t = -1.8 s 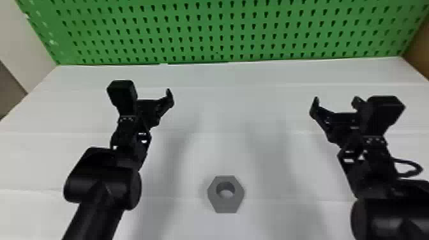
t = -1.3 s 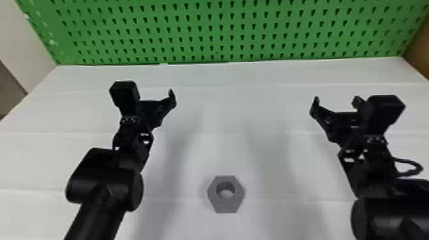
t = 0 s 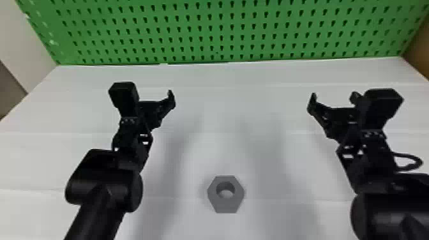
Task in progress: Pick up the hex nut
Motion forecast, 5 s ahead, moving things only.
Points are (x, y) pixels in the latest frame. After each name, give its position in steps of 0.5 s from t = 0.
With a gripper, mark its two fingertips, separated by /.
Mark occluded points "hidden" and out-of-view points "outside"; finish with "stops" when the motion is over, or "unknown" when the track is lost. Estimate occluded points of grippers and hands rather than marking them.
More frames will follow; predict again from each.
robot's left gripper: (138, 93)/(172, 92) (137, 93)/(171, 92) (136, 92)/(171, 91) (135, 91)/(170, 90) (135, 89)/(170, 88) (135, 88)/(170, 87) (134, 86)/(169, 86) (134, 85)/(169, 85) (134, 83)/(169, 83) (133, 80)/(168, 80) (132, 79)/(167, 79)
robot's right gripper: (315, 97)/(352, 96) (305, 83)/(342, 78) (300, 85)/(336, 78) (294, 93)/(328, 85) (283, 102)/(316, 93) (259, 114)/(289, 103) (240, 132)/(266, 119) (231, 149)/(254, 134) (227, 164)/(250, 148) (226, 177)/(247, 160) (226, 184)/(247, 166)

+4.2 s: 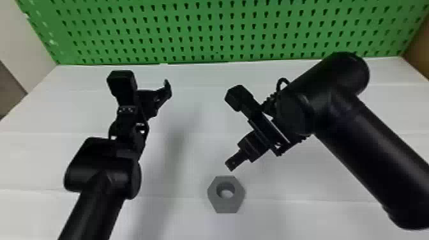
gray hex nut: (226, 194) (226, 194) (227, 195) (228, 195) (230, 195) (234, 193) (238, 189) (236, 179) (236, 157) (238, 135) (254, 112)
robot's right gripper: (227, 171)/(248, 154) (226, 180)/(247, 163) (226, 187)/(247, 169) (227, 192)/(248, 175) (228, 194)/(250, 178) (234, 196)/(248, 186) (239, 191)/(244, 188) (235, 187)/(240, 183) (233, 166)/(238, 163) (239, 137)/(244, 135) (254, 113)/(259, 112)

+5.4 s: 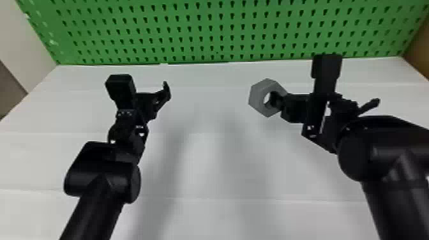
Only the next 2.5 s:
gray hex nut: (268, 98) (300, 94) (315, 95) (314, 96) (311, 97) (310, 96)
robot's right gripper: (271, 97)/(277, 97) (310, 94)/(316, 95) (324, 92)/(331, 93) (322, 93)/(330, 93) (318, 93)/(326, 93) (317, 92)/(325, 92)

